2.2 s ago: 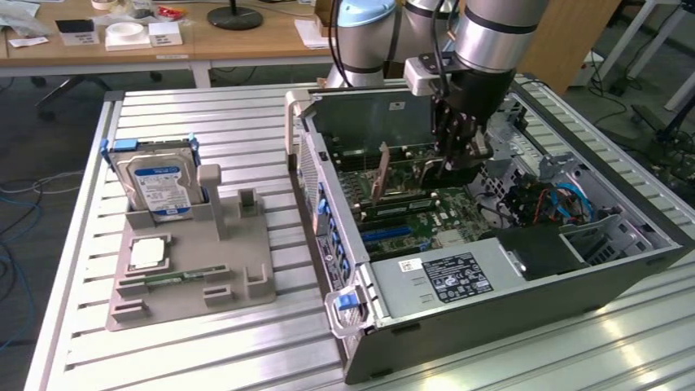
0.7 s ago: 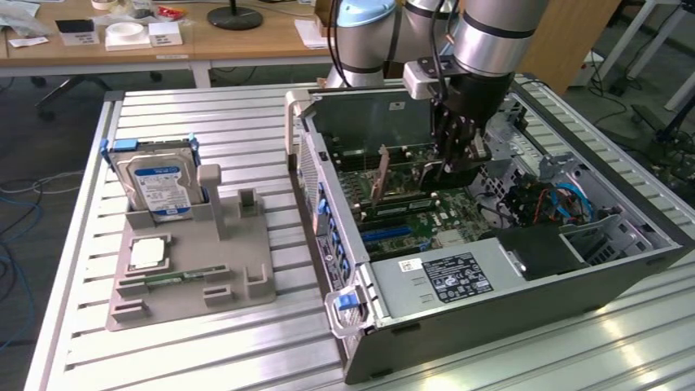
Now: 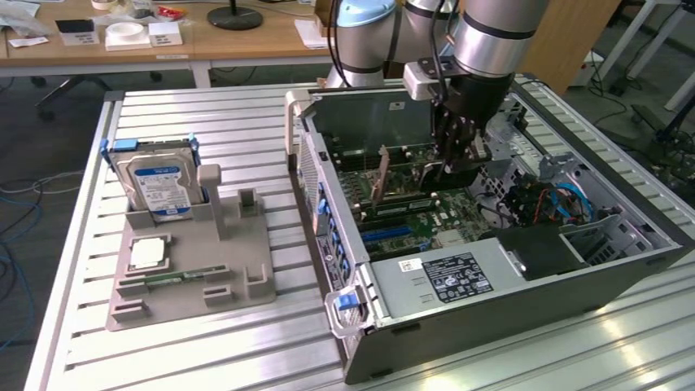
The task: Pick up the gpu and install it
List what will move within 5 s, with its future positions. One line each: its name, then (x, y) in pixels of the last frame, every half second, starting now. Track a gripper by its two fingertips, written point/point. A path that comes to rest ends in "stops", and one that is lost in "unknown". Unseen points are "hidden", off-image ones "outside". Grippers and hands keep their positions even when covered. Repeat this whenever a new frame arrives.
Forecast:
graphics card with metal bracket: (427, 177) (427, 178) (428, 180) (427, 182) (426, 184) (425, 186) (424, 188) (422, 189) stops
gripper: (438, 170)/(443, 178) (439, 171)/(443, 179) (440, 172)/(444, 180) (439, 174)/(444, 182) (438, 178)/(442, 186) (437, 178)/(441, 186) (436, 181)/(441, 189) (437, 184)/(441, 192) stops

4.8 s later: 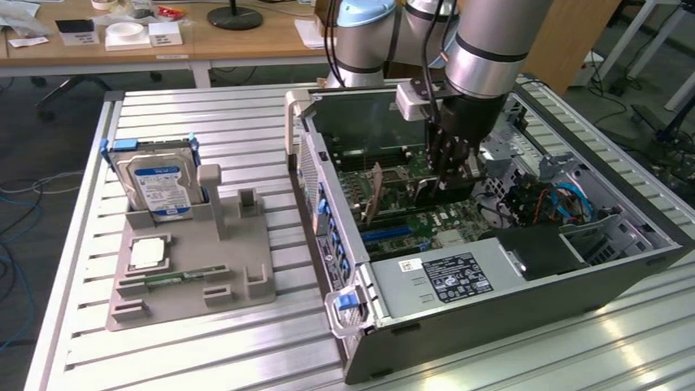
graphics card with metal bracket: (419, 192) (419, 192) (419, 193) (419, 193) (419, 193) (419, 194) (417, 195) (414, 197) (411, 199) (407, 200) (403, 202)
gripper: (433, 186)/(438, 194) (433, 186)/(438, 194) (433, 187)/(437, 195) (433, 187)/(437, 196) (433, 187)/(437, 196) (433, 187)/(437, 196) (432, 188)/(436, 196) (429, 190)/(433, 198) (425, 191)/(429, 200) (422, 192)/(426, 201) (418, 194)/(422, 203)

